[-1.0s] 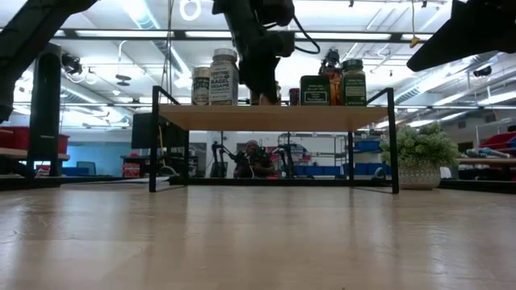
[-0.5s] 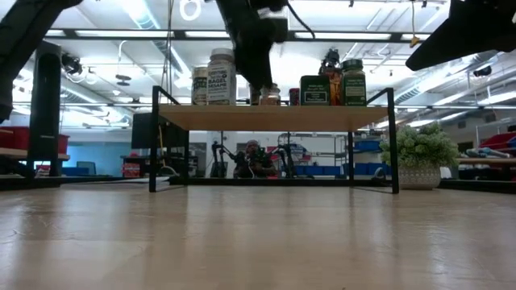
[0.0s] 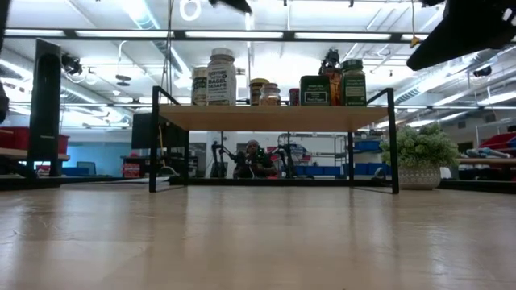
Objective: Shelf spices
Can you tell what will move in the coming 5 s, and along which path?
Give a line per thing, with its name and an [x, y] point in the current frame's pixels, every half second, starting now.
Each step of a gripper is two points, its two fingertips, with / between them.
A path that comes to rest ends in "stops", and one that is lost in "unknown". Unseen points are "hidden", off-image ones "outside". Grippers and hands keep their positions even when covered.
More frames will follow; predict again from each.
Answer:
robot's left gripper: [252, 18]/[255, 5] outside [159, 34]/[139, 5] [153, 72]/[141, 54] [161, 84]/[150, 69] [145, 78]/[130, 62] [139, 81]/[125, 67] [140, 78]/[126, 63] [140, 71]/[126, 54] stops
robot's right gripper: [423, 5]/[411, 68] [313, 58]/[318, 84] [335, 47]/[321, 84] [408, 48]/[378, 87] [422, 52]/[390, 91] [430, 47]/[397, 89] [435, 49]/[401, 90] [446, 60]/[409, 96] [452, 55]/[415, 89] [436, 64]/[401, 93] [435, 131]/[405, 151]

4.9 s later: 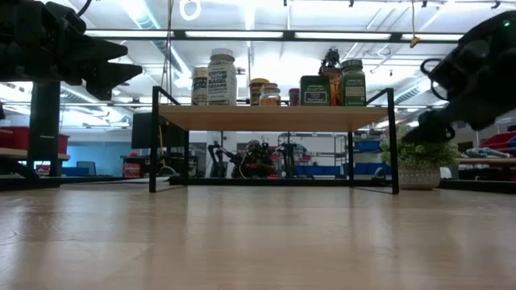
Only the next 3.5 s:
robot's right gripper: [435, 118]/[404, 141] [433, 142]/[406, 160] stops

